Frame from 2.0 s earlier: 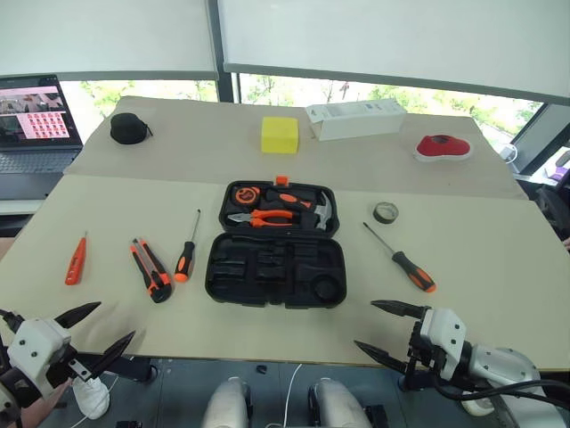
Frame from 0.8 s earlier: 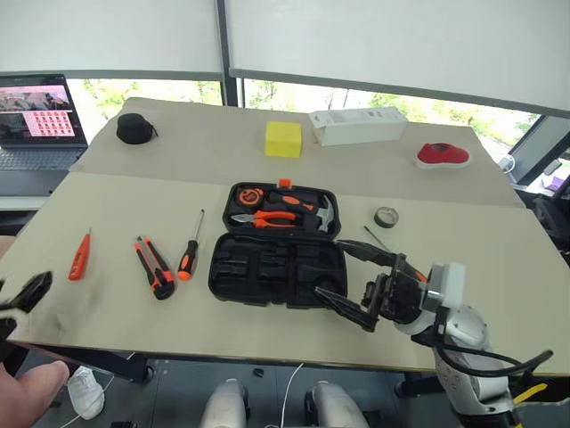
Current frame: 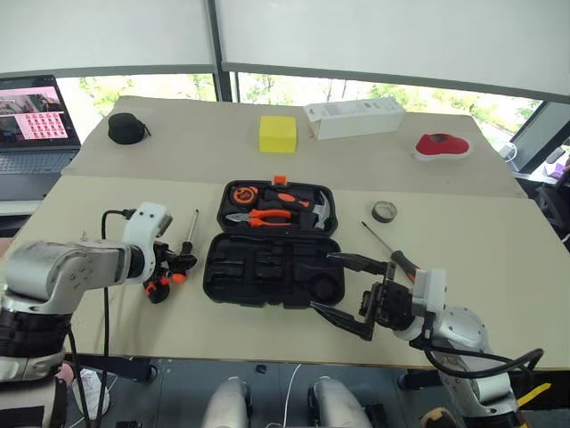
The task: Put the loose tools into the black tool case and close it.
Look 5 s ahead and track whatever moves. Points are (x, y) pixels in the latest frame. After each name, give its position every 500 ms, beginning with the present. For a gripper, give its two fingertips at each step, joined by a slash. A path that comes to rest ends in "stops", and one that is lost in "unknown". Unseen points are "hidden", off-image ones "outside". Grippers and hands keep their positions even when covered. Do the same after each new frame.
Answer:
small black and orange screwdriver: (186, 252) (183, 214) (265, 242) (272, 244) stops
large black and orange screwdriver: (406, 263) (406, 263) (406, 263) (406, 263) (406, 263) (406, 263) (406, 263) (406, 263) (406, 263) (369, 244) (332, 225)
left gripper: (172, 265)/(196, 259) (176, 223)/(188, 226) (247, 238)/(247, 247) (256, 240)/(256, 249) (266, 243)/(266, 249) (278, 243)/(278, 248) (281, 245)/(281, 251) (199, 232)/(216, 268) (196, 253)/(208, 298) (196, 254)/(210, 296) (196, 254)/(212, 295)
right gripper: (326, 256)/(309, 303) (336, 248)/(316, 292) (370, 242)/(353, 284) (366, 243)/(348, 285) (361, 251)/(342, 292) (361, 250)/(343, 290) (364, 250)/(344, 288) (464, 306)/(430, 325) (457, 275)/(427, 296) (406, 252)/(388, 271) (356, 229)/(348, 247)

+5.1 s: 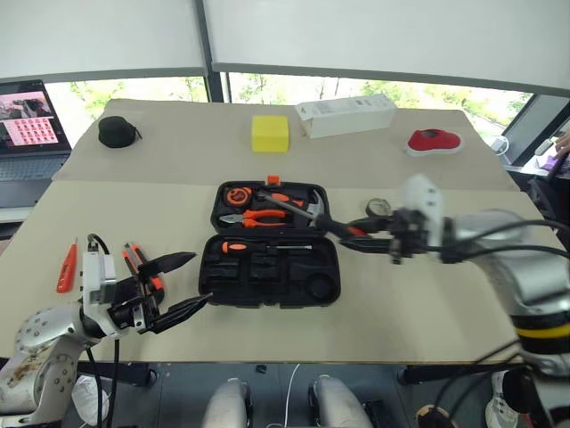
large black and orange screwdriver: (324, 221) (296, 250) (298, 255) stops
orange voltage tester pen: (76, 262) (76, 262) (76, 262) (76, 262) (76, 262) (76, 262) (76, 262) (76, 262) (76, 262) (81, 251) (128, 217)
left gripper: (196, 254)/(212, 294) (179, 266)/(200, 302) (181, 262)/(202, 299) (181, 259)/(202, 296) (180, 258)/(201, 294) (168, 259)/(193, 292) (104, 284)/(141, 304) (36, 332)/(76, 334) (58, 291)/(84, 289) (79, 256)/(89, 256) (121, 221)/(130, 228)
right gripper: (346, 225)/(340, 242) (313, 243)/(312, 258) (316, 243)/(318, 264) (305, 242)/(306, 263) (291, 248)/(291, 259) (296, 247)/(294, 255) (357, 234)/(349, 258) (378, 253)/(366, 294) (353, 223)/(338, 266) (340, 203)/(322, 249) (349, 215)/(333, 260)

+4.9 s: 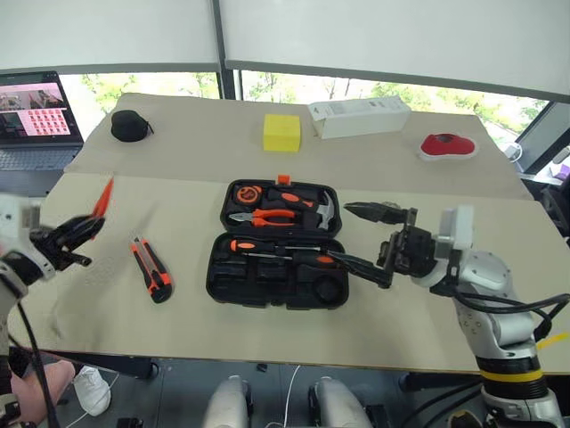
orange voltage tester pen: (100, 209) (239, 250) (250, 263) (250, 262) (254, 263) (256, 262) (256, 262) (256, 263) (249, 264) stops
left gripper: (94, 216)/(105, 220) (228, 243)/(230, 259) (237, 256)/(239, 269) (246, 243)/(251, 271) (263, 245)/(259, 254) (258, 261)/(257, 267) (262, 254)/(260, 259) (266, 256)/(265, 261) (203, 265)/(211, 277) (55, 311)/(98, 314) (128, 277)/(158, 272)
right gripper: (344, 206)/(326, 251) (371, 253)/(361, 296) (370, 266)/(359, 309) (370, 261)/(358, 304) (372, 256)/(360, 297) (373, 257)/(360, 297) (368, 259)/(357, 299) (366, 257)/(354, 296) (376, 247)/(363, 288) (378, 252)/(368, 294) (365, 242)/(357, 287)

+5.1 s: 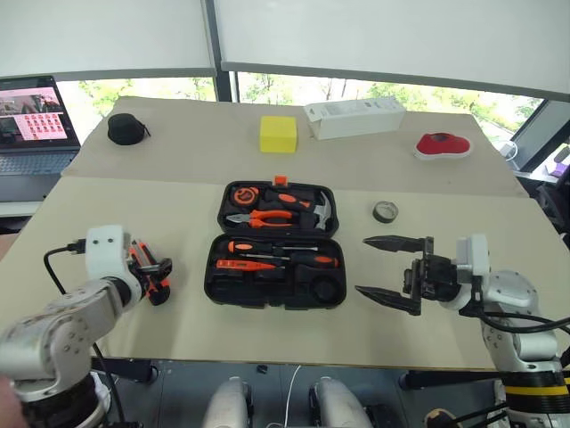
orange and black utility knife: (151, 271) (158, 265) (183, 237) (267, 284) (267, 286) (264, 286) (266, 285) (268, 285) (267, 285) (265, 286) (262, 288)
left gripper: (142, 270)/(170, 264) (154, 268)/(172, 266) (175, 238)/(193, 252) (253, 276)/(252, 295) (257, 277)/(255, 297) (252, 267)/(248, 297) (265, 272)/(263, 291) (278, 278)/(277, 285) (276, 273)/(276, 282) (243, 254)/(251, 277) (205, 229)/(221, 259)
right gripper: (362, 240)/(354, 286) (364, 240)/(356, 286) (369, 247)/(361, 292) (388, 259)/(379, 304) (395, 269)/(385, 316) (395, 266)/(384, 311) (392, 265)/(380, 310) (390, 265)/(376, 308) (391, 263)/(376, 304) (425, 264)/(402, 296) (450, 242)/(422, 265)

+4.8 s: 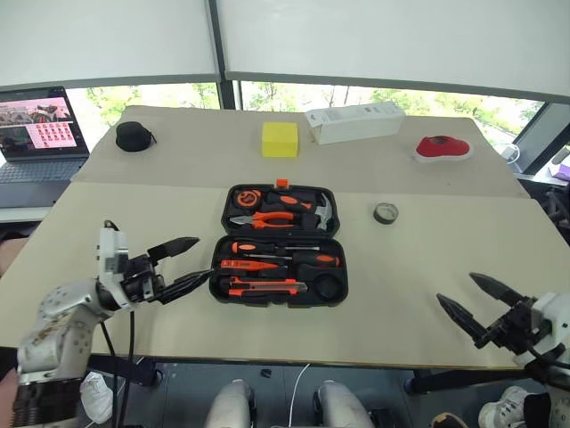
small black and orange screwdriver: (269, 246) (269, 246) (269, 246) (269, 246) (270, 246) (271, 245) (274, 246) (273, 247) (272, 248) (272, 260) (273, 262)
large black and orange screwdriver: (297, 258) (297, 258) (297, 258) (297, 258) (300, 257) (303, 256) (305, 258) (304, 258) (304, 259) (306, 273) (306, 276)
orange voltage tester pen: (249, 264) (249, 264) (249, 264) (249, 264) (251, 263) (253, 263) (256, 264) (255, 264) (254, 267) (253, 279) (253, 282)
orange and black utility knife: (262, 288) (262, 288) (262, 288) (262, 288) (264, 287) (266, 286) (270, 287) (268, 288) (267, 290) (266, 304) (265, 307)
roll of black tape: (386, 212) (386, 212) (395, 210) (374, 202) (352, 252) (340, 283) (336, 286) (335, 286) (334, 289) (335, 306) (336, 309)
black tool case: (277, 246) (277, 246) (277, 246) (277, 246) (280, 245) (282, 244) (285, 245) (284, 246) (283, 248) (284, 261) (284, 263)
left gripper: (199, 239)/(215, 270) (214, 213)/(232, 243) (221, 224)/(240, 257) (232, 256)/(239, 303) (239, 264)/(242, 313) (244, 270)/(245, 318) (242, 269)/(244, 313) (233, 248)/(235, 270) (226, 235)/(228, 238) (208, 242)/(210, 246) (228, 230)/(228, 235)
right gripper: (469, 273)/(437, 294) (421, 195)/(398, 221) (390, 205)/(382, 226) (370, 205)/(366, 215) (350, 255)/(344, 268) (339, 284)/(333, 301) (343, 273)/(341, 298) (342, 253)/(342, 267) (343, 240)/(343, 244) (360, 247)/(356, 254) (351, 231)/(350, 235)

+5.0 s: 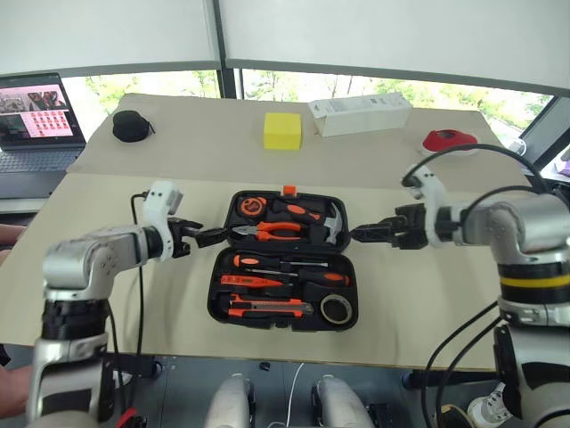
black tool case: (284, 263) (284, 263) (285, 261) (285, 250) (285, 274) (282, 289) (279, 292) (274, 280) (274, 271) (274, 261) (273, 258)
left gripper: (228, 230)/(228, 235) (237, 226)/(237, 230) (240, 224)/(240, 229) (228, 218)/(229, 223) (215, 241)/(218, 246) (204, 234)/(206, 238) (214, 230)/(214, 234) (224, 246)/(224, 251) (241, 241)/(241, 246) (259, 236)/(259, 240) (269, 232)/(270, 236)
right gripper: (351, 231)/(350, 235) (337, 232)/(337, 236) (336, 230)/(336, 234) (341, 222)/(341, 226) (356, 249)/(354, 255) (365, 297)/(364, 301) (349, 328)/(349, 332) (316, 316)/(315, 319) (319, 302)/(318, 306) (321, 289)/(321, 292) (319, 280)/(319, 284)

